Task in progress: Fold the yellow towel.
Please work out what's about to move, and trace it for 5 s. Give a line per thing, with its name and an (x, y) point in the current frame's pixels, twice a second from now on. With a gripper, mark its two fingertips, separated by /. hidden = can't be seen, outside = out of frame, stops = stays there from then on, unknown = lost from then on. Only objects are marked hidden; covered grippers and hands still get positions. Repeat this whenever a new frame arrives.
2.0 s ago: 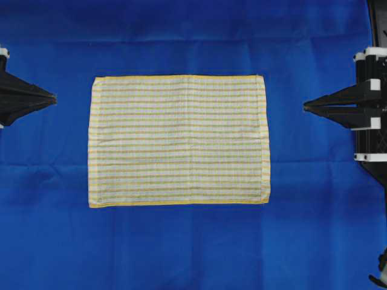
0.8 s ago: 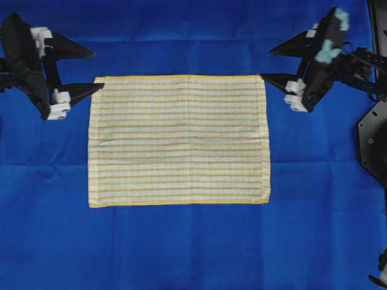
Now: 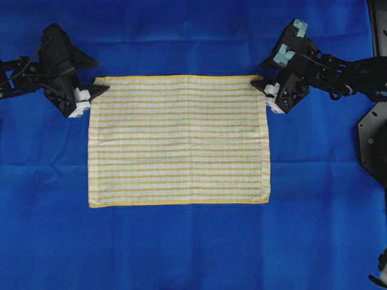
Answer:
yellow checked towel: (179, 141) (180, 137) (179, 131) (178, 129) (178, 143) (178, 156) (177, 162) stops
robot's left gripper: (97, 65)/(108, 90) (106, 76)/(107, 79) (102, 67)/(103, 70) (102, 67)/(103, 70) (99, 110)/(99, 114) (96, 161)/(95, 165) (93, 168)/(92, 172) (96, 155)/(93, 187) (105, 135)/(105, 165) (107, 121)/(108, 150) (104, 121)/(107, 147)
robot's right gripper: (252, 84)/(266, 64) (257, 76)/(260, 72) (257, 69)/(260, 65) (259, 69)/(262, 65) (262, 112)/(264, 108) (266, 158)/(267, 153) (262, 170)/(262, 164) (260, 181)/(262, 159) (255, 167)/(260, 135) (253, 142)/(263, 112) (253, 144)/(263, 117)

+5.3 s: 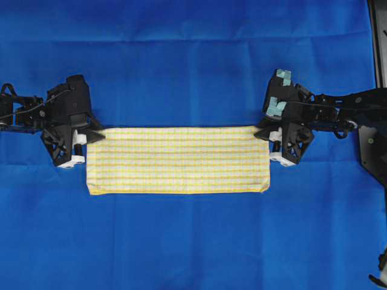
yellow checked towel: (178, 160) (178, 159) (182, 147) (183, 126) (192, 119) (201, 112) (212, 110) (223, 109) (234, 108) (219, 112) (204, 116)
robot's left gripper: (101, 129)/(102, 139) (100, 133)/(101, 136) (106, 125)/(107, 128) (95, 122)/(95, 126) (91, 134)/(91, 138) (132, 172)/(131, 176) (201, 191)/(200, 195) (247, 192)/(246, 196) (247, 191)/(247, 195) (223, 194)/(223, 198) (196, 198)/(195, 202)
robot's right gripper: (257, 137)/(261, 127) (258, 134)/(260, 130) (260, 123)/(261, 118) (273, 119)/(274, 114) (274, 113)/(275, 108) (261, 54)/(264, 50) (235, 19)/(238, 15) (230, 12)/(233, 8) (230, 12)/(233, 8) (208, 20)/(210, 16) (177, 25)/(180, 21)

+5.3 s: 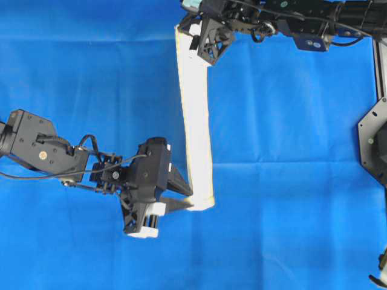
yellow checked towel: (196, 118) (188, 117) (182, 117) (178, 118) (178, 118) (178, 118) (177, 117) (176, 112) (177, 112) (177, 117) (177, 137)
robot's left gripper: (194, 196)/(193, 208) (184, 188)/(182, 211) (165, 158)/(163, 181) (145, 137)/(144, 160) (146, 84)/(151, 110) (145, 27)/(159, 53) (147, 25)/(159, 43) (155, 32)/(157, 35) (159, 28)/(162, 32) (157, 48)/(159, 52) (154, 108)/(155, 113)
robot's right gripper: (179, 26)/(182, 21) (180, 35)/(194, 10) (212, 48)/(227, 21) (233, 73)/(245, 44) (214, 57)/(227, 30) (201, 42)/(219, 20) (197, 44)/(212, 27) (200, 39)/(204, 35) (201, 30)/(206, 25) (201, 46)/(205, 41) (205, 104)/(208, 98)

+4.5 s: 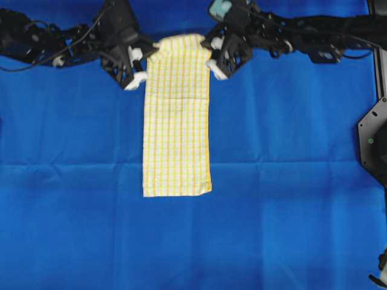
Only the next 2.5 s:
yellow checked towel: (177, 117) (177, 137) (177, 148) (177, 152) stops
robot's left gripper: (157, 46)/(158, 50) (154, 106)/(155, 111) (151, 165)/(150, 170) (154, 178)/(153, 183) (154, 177)/(152, 193) (143, 165)/(140, 187)
robot's right gripper: (201, 44)/(205, 39) (205, 102)/(208, 96) (204, 151)/(206, 144) (202, 166)/(204, 159) (200, 173)/(202, 165) (202, 186)/(207, 152)

